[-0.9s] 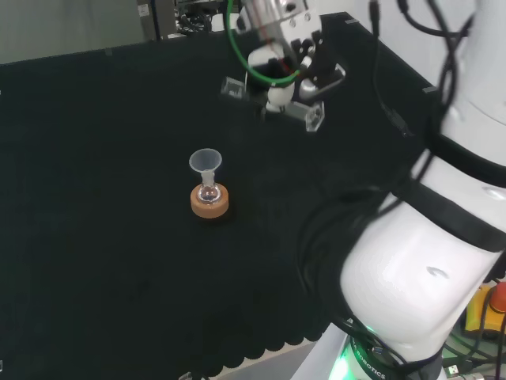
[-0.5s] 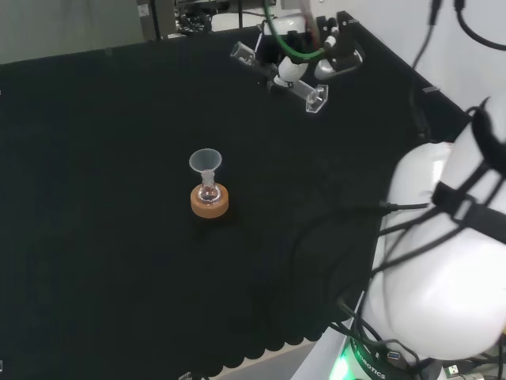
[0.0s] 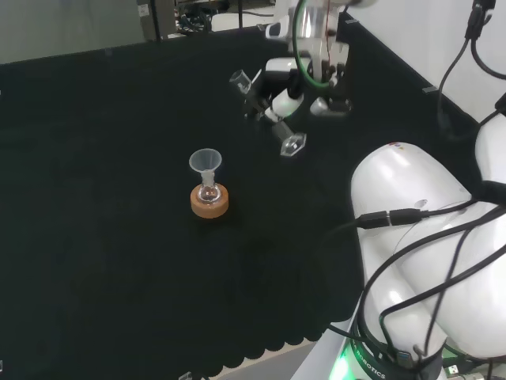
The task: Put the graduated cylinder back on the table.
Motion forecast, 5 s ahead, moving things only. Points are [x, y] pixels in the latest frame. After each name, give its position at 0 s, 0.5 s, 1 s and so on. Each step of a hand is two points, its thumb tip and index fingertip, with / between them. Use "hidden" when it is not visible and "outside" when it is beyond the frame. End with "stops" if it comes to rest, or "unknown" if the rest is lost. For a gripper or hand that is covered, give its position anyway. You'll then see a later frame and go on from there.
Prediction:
clear glass graduated cylinder: [267, 113] [252, 116] [246, 115] [240, 113] [234, 111] [233, 113] [229, 118] [228, 122] [231, 124] stops
white and black robot hand: [260, 118]/[247, 108] [245, 123]/[232, 108] [239, 121]/[227, 106] [234, 120]/[222, 104] [228, 118]/[217, 102] [227, 120]/[216, 104] [222, 125]/[212, 110] [222, 129]/[211, 115] [225, 131]/[214, 117] [227, 134]/[215, 108] [236, 121]/[225, 88]

